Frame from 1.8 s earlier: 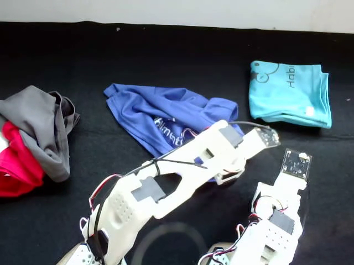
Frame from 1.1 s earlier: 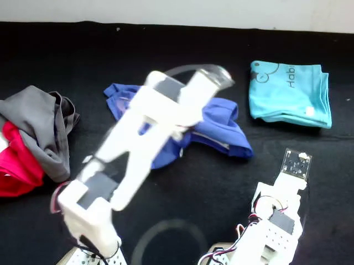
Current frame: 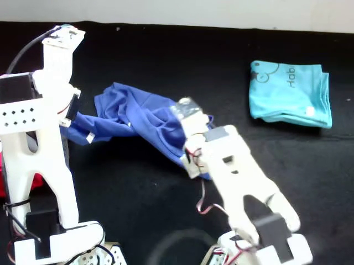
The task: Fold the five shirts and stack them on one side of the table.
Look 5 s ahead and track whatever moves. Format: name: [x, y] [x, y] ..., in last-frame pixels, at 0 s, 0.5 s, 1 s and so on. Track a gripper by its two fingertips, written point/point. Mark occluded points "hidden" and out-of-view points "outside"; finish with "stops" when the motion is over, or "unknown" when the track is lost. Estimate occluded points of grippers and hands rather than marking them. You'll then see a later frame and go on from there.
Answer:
blue shirt: [145, 123] [146, 120] [173, 104] [188, 111] [195, 122] [194, 124] [188, 129] stops
left gripper: [65, 124]/[61, 123] [68, 126]/[64, 125] [74, 103]/[69, 102] [87, 112]/[82, 111] [100, 131]/[95, 130] [102, 152]/[98, 150] [107, 173]/[103, 172] [108, 175]/[103, 174] [108, 175]/[103, 174] [110, 173]/[105, 172] [117, 176]/[107, 173]
right gripper: [201, 174]/[210, 170] [207, 144]/[212, 142] [247, 87]/[252, 87] [257, 79]/[262, 79] [255, 85]/[261, 85] [250, 98]/[259, 97] [242, 134]/[258, 131] [225, 169]/[238, 166] [229, 167]/[236, 165] [245, 152]/[250, 151] [261, 147]/[266, 148]

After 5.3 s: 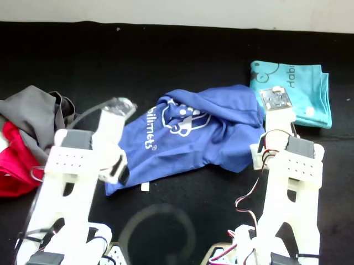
blue shirt: [188, 134] [188, 135] [189, 131] [190, 127] [190, 114] [192, 107] [194, 114] [197, 119] [207, 124] [205, 141] [201, 156]
left gripper: [124, 182]/[104, 177] [124, 191]/[104, 183] [117, 175]/[103, 170] [109, 159]/[102, 157] [94, 124]/[89, 123] [69, 91]/[63, 90] [42, 81]/[35, 81] [31, 82]/[23, 82] [44, 92]/[37, 92] [33, 121]/[26, 120] [19, 138]/[11, 137]
right gripper: [264, 156]/[269, 156] [264, 156]/[269, 156] [266, 149]/[271, 150] [268, 143]/[273, 143] [287, 100]/[293, 100] [323, 58]/[331, 59] [345, 56]/[351, 58] [351, 76]/[353, 80] [352, 84]/[353, 89] [352, 105]/[353, 110] [352, 134]/[353, 139]

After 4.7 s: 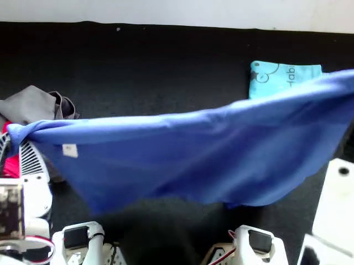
blue shirt: [199, 149] [202, 160] [195, 174] [190, 165] [185, 150] [181, 135] [180, 140] [181, 145] [185, 149] [185, 153] [185, 155]
left gripper: [20, 136]/[12, 135] [18, 139]/[9, 138] [17, 145]/[8, 144] [37, 127]/[29, 126] [62, 104]/[56, 103] [87, 81]/[83, 80] [97, 109]/[92, 108] [93, 128]/[89, 127] [97, 160]/[93, 159] [96, 171]/[92, 170] [98, 180]/[93, 179]
right gripper: [352, 119]/[353, 124] [352, 144]/[353, 149] [351, 177]/[353, 181] [327, 154]/[330, 157] [298, 117]/[302, 119] [268, 81]/[273, 81] [252, 100]/[257, 100] [257, 112]/[262, 112] [268, 139]/[273, 140] [265, 169]/[270, 170] [265, 188]/[271, 189]

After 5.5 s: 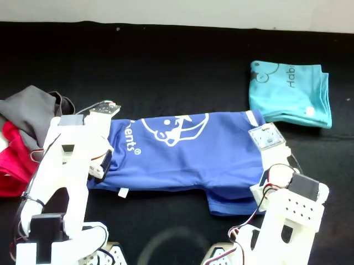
blue shirt: [184, 157] [184, 157] [183, 157] [181, 157] [175, 155] [165, 151] stops
grey shirt: [41, 127] [41, 127] [41, 127] [41, 127] [41, 127] [41, 127] [39, 127] [28, 129] [4, 136] [6, 140] [8, 152]
left gripper: [99, 183]/[93, 181] [108, 172]/[85, 169] [99, 133]/[80, 130] [105, 130]/[94, 128] [94, 124]/[89, 123] [84, 118]/[79, 118] [73, 119]/[65, 120] [54, 137]/[41, 139] [12, 156]/[2, 163] [17, 157]/[2, 165] [19, 127]/[1, 139]
right gripper: [262, 200]/[269, 200] [263, 195]/[280, 193] [251, 163]/[270, 160] [238, 143]/[255, 139] [239, 139]/[250, 136] [228, 131]/[240, 129] [227, 121]/[242, 117] [224, 124]/[240, 119] [223, 141]/[239, 134] [223, 168]/[239, 160] [215, 199]/[228, 188]

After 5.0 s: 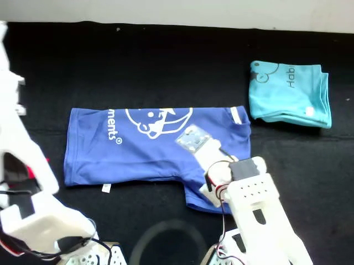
grey shirt: [8, 152] [23, 140] [9, 148] [12, 147] [24, 143] [28, 141] [24, 141] [27, 142] [36, 142] [50, 133] [48, 132]
left gripper: [19, 127]/[1, 139] [59, 123]/[19, 146] outside [45, 136]/[8, 157] [57, 141]/[27, 153] [77, 151]/[49, 151] [98, 161]/[66, 154] [116, 166]/[82, 155] [131, 163]/[100, 151] [149, 136]/[126, 130] [127, 132]/[109, 130]
right gripper: [215, 199]/[228, 188] [211, 203]/[225, 192] [211, 203]/[225, 192] [211, 203]/[225, 192] [211, 203]/[225, 192] [211, 203]/[225, 192] [211, 203]/[225, 192] [212, 203]/[225, 192] [215, 202]/[229, 192] [227, 197]/[243, 189] [216, 187]/[232, 179]

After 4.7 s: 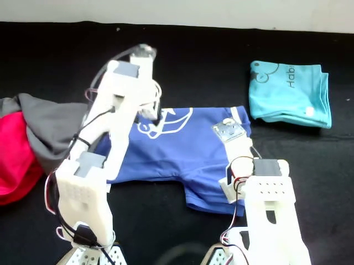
grey shirt: [55, 130] [43, 133] [30, 137] [18, 141] [26, 136] [36, 130] [31, 131] [22, 144] [19, 157] [17, 161] [13, 161]
red shirt: [17, 160] [17, 164] [18, 167] [18, 171] [18, 172] [18, 172] [18, 172] [17, 173] hidden hidden hidden
left gripper: [157, 125]/[137, 121] [107, 136]/[91, 135] [57, 147]/[46, 149] [7, 158]/[0, 163] [25, 121]/[14, 129] [39, 111]/[28, 117] [24, 98]/[15, 105] outside outside outside outside
right gripper: [232, 195]/[249, 188] [206, 181]/[220, 173] [179, 167]/[192, 157] [152, 153]/[163, 142] [106, 144]/[117, 131] [95, 137]/[108, 127] [101, 131]/[115, 123] [106, 131]/[120, 123] [82, 137]/[95, 126] [52, 167]/[63, 154] [43, 191]/[52, 177]

